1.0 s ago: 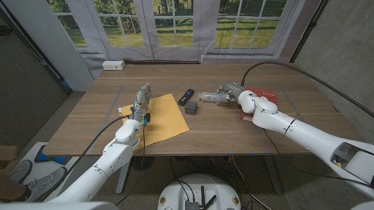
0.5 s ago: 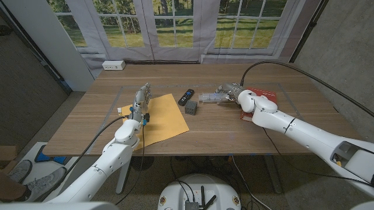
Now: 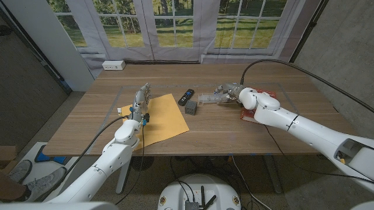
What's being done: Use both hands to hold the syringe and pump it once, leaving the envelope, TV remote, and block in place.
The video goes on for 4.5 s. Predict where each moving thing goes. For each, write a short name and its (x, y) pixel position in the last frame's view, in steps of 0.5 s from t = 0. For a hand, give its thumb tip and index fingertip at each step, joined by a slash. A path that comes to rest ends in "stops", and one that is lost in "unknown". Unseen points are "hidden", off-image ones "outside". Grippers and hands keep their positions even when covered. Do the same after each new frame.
left robot hand: (146, 88)/(148, 83) (145, 88)/(148, 83) (145, 88)/(148, 83) (145, 87)/(148, 83) (145, 87)/(148, 82) (146, 84)/(149, 80) (146, 82)/(150, 77) (146, 80)/(150, 76) stops
right robot hand: (218, 104)/(214, 93) (218, 107)/(213, 92) (217, 106)/(213, 89) (217, 105)/(213, 87) (218, 99)/(214, 83) (217, 91)/(217, 78) (216, 84)/(219, 72) (221, 82)/(223, 70) (227, 80)/(227, 69) (230, 79)/(229, 68)

